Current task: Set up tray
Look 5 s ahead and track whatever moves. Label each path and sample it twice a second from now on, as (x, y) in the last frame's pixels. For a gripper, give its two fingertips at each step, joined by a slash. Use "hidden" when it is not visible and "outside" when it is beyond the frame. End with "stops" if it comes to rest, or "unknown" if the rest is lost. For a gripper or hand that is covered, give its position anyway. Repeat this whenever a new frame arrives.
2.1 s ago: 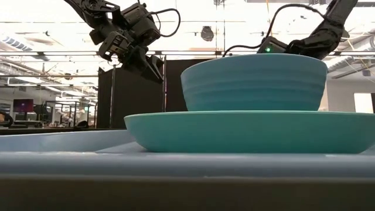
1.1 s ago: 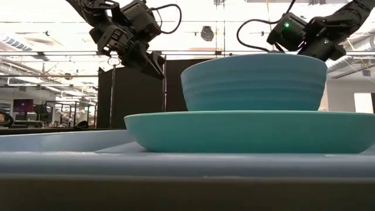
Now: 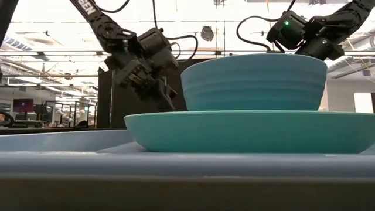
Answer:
left gripper: (166, 118)/(176, 113) (167, 128)/(181, 122) (169, 134)/(182, 129) (171, 136)/(179, 132) (173, 133)/(177, 132) (178, 127)/(181, 125) (187, 105)/(191, 103) (192, 88)/(195, 86) (192, 70)/(195, 68) (182, 69)/(184, 67) (179, 72)/(181, 69)
right gripper: (274, 84)/(267, 81) (277, 85)/(269, 82) (278, 86)/(271, 83) (278, 86)/(271, 83) (278, 86)/(271, 83) (276, 85)/(269, 82) (266, 82)/(258, 78) (255, 78)/(246, 74) (244, 80)/(235, 76) (240, 84)/(228, 81) (242, 89)/(230, 85)

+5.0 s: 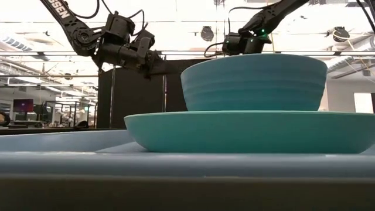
right gripper: (241, 88)/(230, 84) (245, 97)/(233, 93) (250, 105)/(238, 102) (251, 113)/(240, 110) (252, 119)/(243, 116) (253, 121)/(246, 118) (254, 121)/(248, 119) (254, 121)/(250, 119) (255, 121)/(251, 119) (258, 122)/(253, 119) (260, 122)/(255, 120)

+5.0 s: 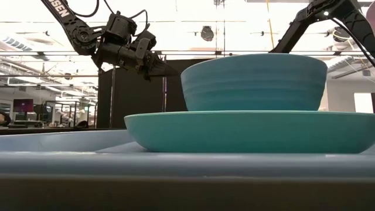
left gripper: (178, 75)/(180, 73) (178, 75)/(180, 73) (178, 76)/(180, 73) (175, 79)/(178, 77) (177, 75)/(180, 72) (193, 74)/(196, 72) (218, 89)/(221, 86) (224, 97)/(227, 94) (226, 100)/(230, 97) (227, 105)/(231, 102) (225, 104)/(229, 101)
right gripper: (260, 122)/(255, 120) (254, 117)/(250, 115) (246, 110)/(240, 107) (249, 98)/(242, 95) (249, 81)/(242, 78) (259, 74)/(252, 70) (287, 79)/(280, 75) (288, 76)/(281, 73) (282, 70)/(275, 67) (278, 66)/(271, 63) (279, 68)/(273, 65)

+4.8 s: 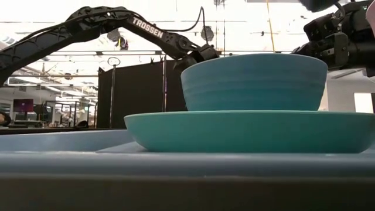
left gripper: (227, 106)/(231, 103) (220, 101)/(225, 98) (200, 110)/(206, 107) (193, 114)/(200, 111) (202, 101)/(210, 98) (204, 98)/(212, 95) (203, 92)/(211, 89) (215, 56)/(221, 52) (204, 52)/(209, 49) (187, 59)/(190, 56) (180, 67)/(183, 64)
right gripper: (277, 66)/(271, 62) (284, 72)/(277, 69) (291, 85)/(284, 81) (291, 85)/(284, 82) (292, 90)/(285, 86) (293, 95)/(286, 92) (286, 93)/(279, 90) (275, 87)/(268, 83) (264, 93)/(257, 90) (253, 103)/(246, 100) (244, 107)/(237, 104)

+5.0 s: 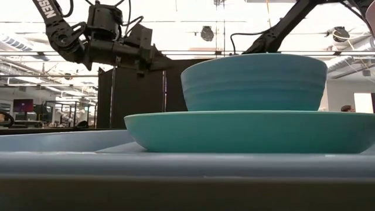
blue bowl: (254, 84) (254, 84) (254, 84) (254, 84) (254, 84) (254, 84) (254, 84) (254, 84) (254, 84) (252, 85) (244, 86)
teal plate: (253, 132) (253, 132) (253, 132) (253, 132) (253, 132) (253, 132) (253, 132) (253, 132) (253, 132) (250, 132) (239, 132)
pink cup: (372, 21) (372, 21) (372, 21) (371, 29) (371, 35) (371, 35) (371, 37) (370, 46) (369, 54) (365, 62) (356, 73)
right gripper: (244, 107)/(237, 104) (245, 105)/(238, 102) (242, 104)/(235, 101) (242, 107)/(235, 104) (246, 110)/(239, 107) (251, 112)/(244, 109) (255, 114)/(248, 112) (253, 118)/(246, 116) (252, 122)/(245, 119) (250, 123)/(243, 120) (243, 121)/(236, 118)

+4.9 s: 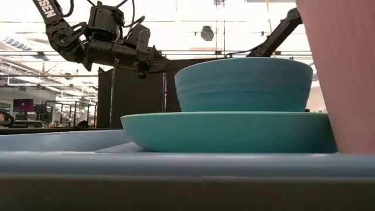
pink cup: (356, 73) (360, 73) (360, 73) (360, 73) (360, 73) (360, 73) (360, 73) (360, 73) (354, 73) (348, 73) (346, 73)
right gripper: (244, 123)/(237, 120) (242, 117)/(235, 114) (241, 111)/(234, 108) (240, 109)/(233, 106) (239, 119)/(232, 116) (239, 123)/(232, 120) (241, 123)/(234, 121) (243, 124)/(236, 121) stops

